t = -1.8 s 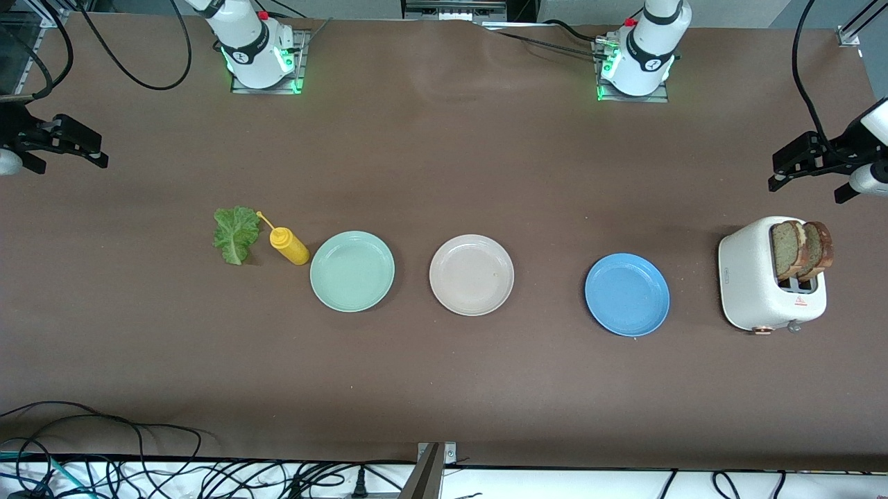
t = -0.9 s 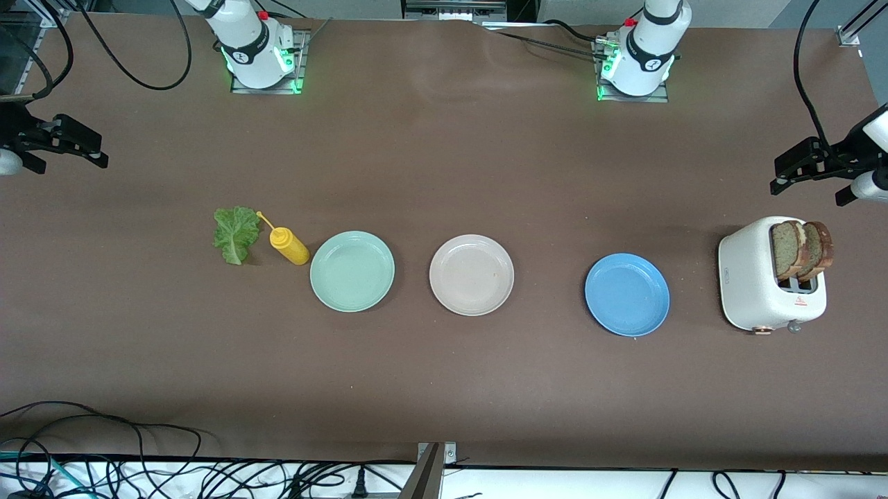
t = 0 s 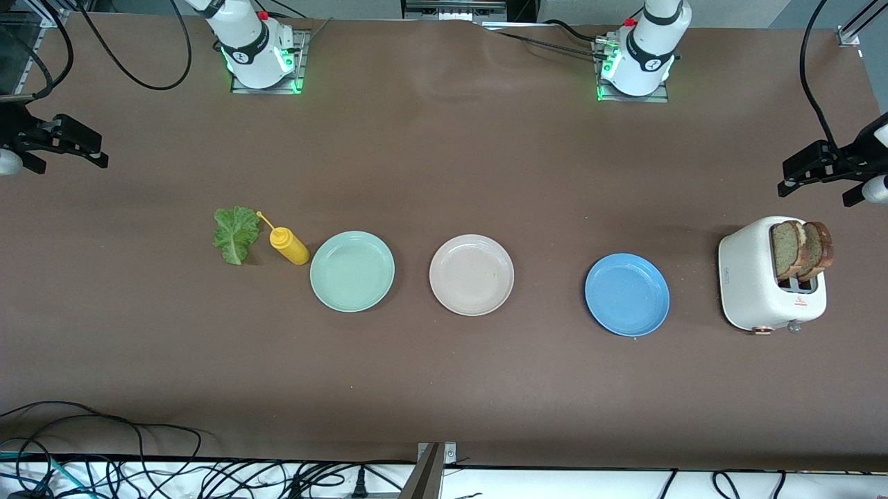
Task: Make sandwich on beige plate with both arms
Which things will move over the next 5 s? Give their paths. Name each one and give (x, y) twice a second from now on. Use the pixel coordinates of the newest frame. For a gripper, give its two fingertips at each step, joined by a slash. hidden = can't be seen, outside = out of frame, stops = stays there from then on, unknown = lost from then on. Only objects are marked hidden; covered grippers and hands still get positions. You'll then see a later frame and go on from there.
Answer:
robot's left gripper: (782, 191)/(842, 200) (783, 190)/(844, 200) (779, 190)/(839, 200) (776, 190)/(836, 201) (771, 194)/(831, 205) (766, 194)/(825, 205) (766, 194)/(825, 205) (768, 193)/(827, 204) (793, 199)/(851, 208) (816, 235)/(869, 242) (808, 260)/(856, 264)

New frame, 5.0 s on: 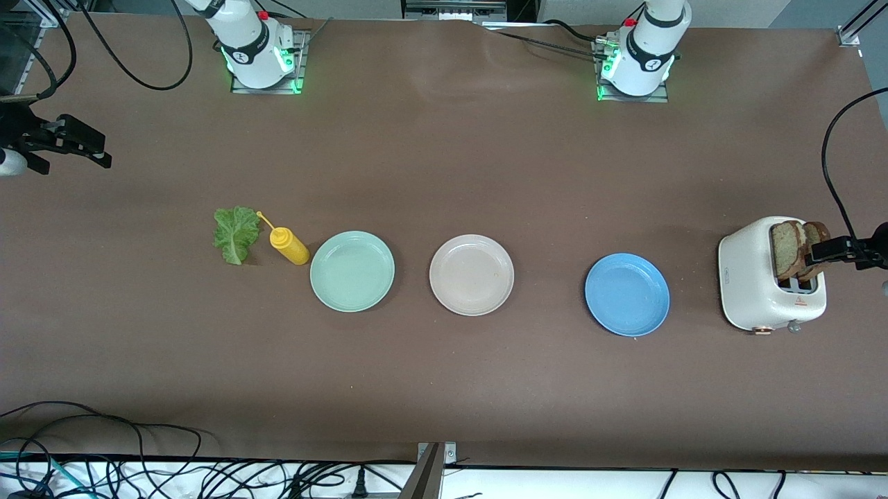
robot's left gripper: (808, 260)/(855, 264) (798, 261)/(843, 263) (793, 263)/(838, 264) (792, 264)/(837, 264) (789, 265)/(834, 266) (769, 263)/(812, 265) (774, 258)/(817, 260) (768, 256)/(808, 258) (782, 253)/(799, 255) (797, 253)/(803, 254) (809, 257)/(816, 258)

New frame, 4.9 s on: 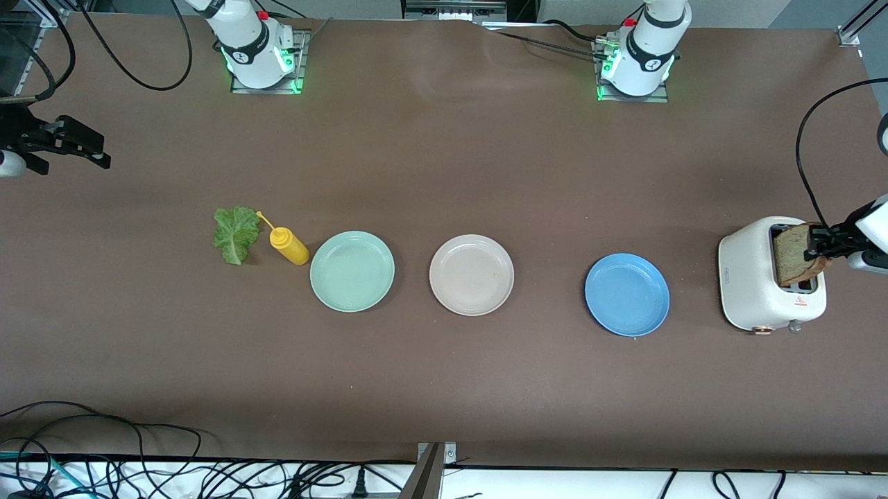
slice of bread: (795, 255) (796, 261) (734, 263) (672, 265) (602, 268) (545, 270) (495, 270) (473, 275) (461, 276) stops
robot's left gripper: (807, 256)/(813, 258) (818, 258)/(823, 259) (771, 266)/(776, 266) (694, 267)/(697, 267) (619, 267)/(622, 267) (562, 274)/(564, 273) (513, 273)/(515, 272) (485, 277)/(487, 276) (473, 276)/(475, 275) (473, 281)/(475, 280) (471, 284)/(481, 280)

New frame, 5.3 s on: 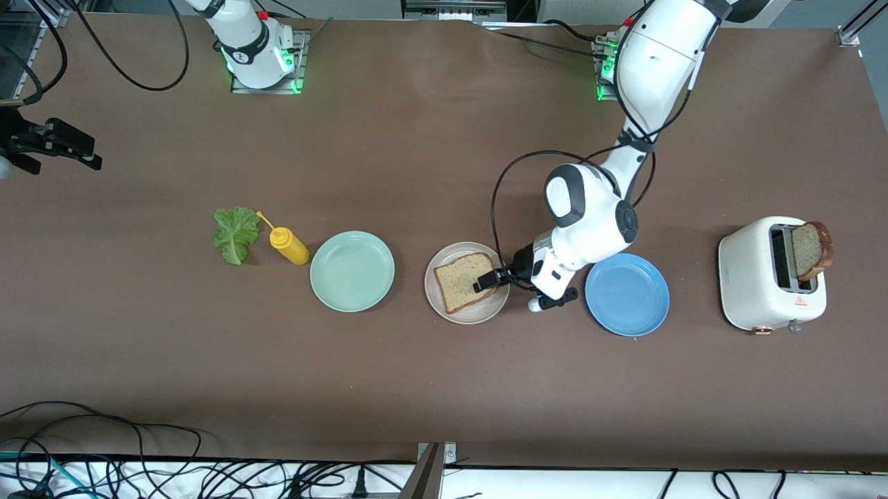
robot's left gripper: (475, 288)/(498, 282) (504, 302)/(532, 297) (540, 312)/(570, 307) (595, 307)/(629, 304) (650, 295)/(689, 293) (690, 272)/(733, 269) (716, 224)/(763, 221) (736, 193)/(787, 190) (750, 176)/(806, 175) (749, 152)/(807, 152) (747, 154)/(805, 154)
robot's right gripper: (40, 169)/(97, 165) (43, 169)/(99, 165) (45, 168)/(100, 164) (45, 168)/(100, 164) (49, 165)/(103, 161) (61, 175)/(113, 171) (41, 189)/(91, 189) (77, 206)/(124, 205) (131, 232)/(173, 230) (201, 247)/(238, 244) (214, 249)/(249, 246)

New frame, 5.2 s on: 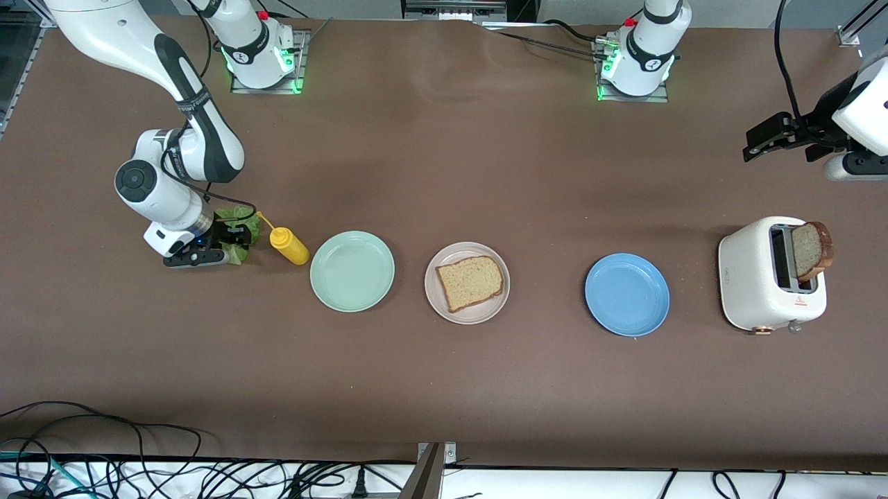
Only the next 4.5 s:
green lettuce leaf: (237, 233) (235, 233) (215, 235) (177, 229) (172, 229) (225, 242) (333, 253) (409, 286) (459, 282) (472, 265)
robot's left gripper: (748, 155)/(805, 155) (758, 155)/(816, 155) (759, 155)/(817, 155) (759, 155)/(817, 155) (759, 155)/(817, 155) (764, 156)/(822, 155) stops
robot's right gripper: (218, 249)/(244, 247) (223, 249)/(225, 249) (201, 253)/(203, 252) (159, 249)/(161, 248) (149, 247)/(151, 247) (193, 261)/(195, 261) (304, 268)/(305, 269) (387, 302)/(388, 303) (439, 294)/(440, 295) (452, 274)/(453, 275)

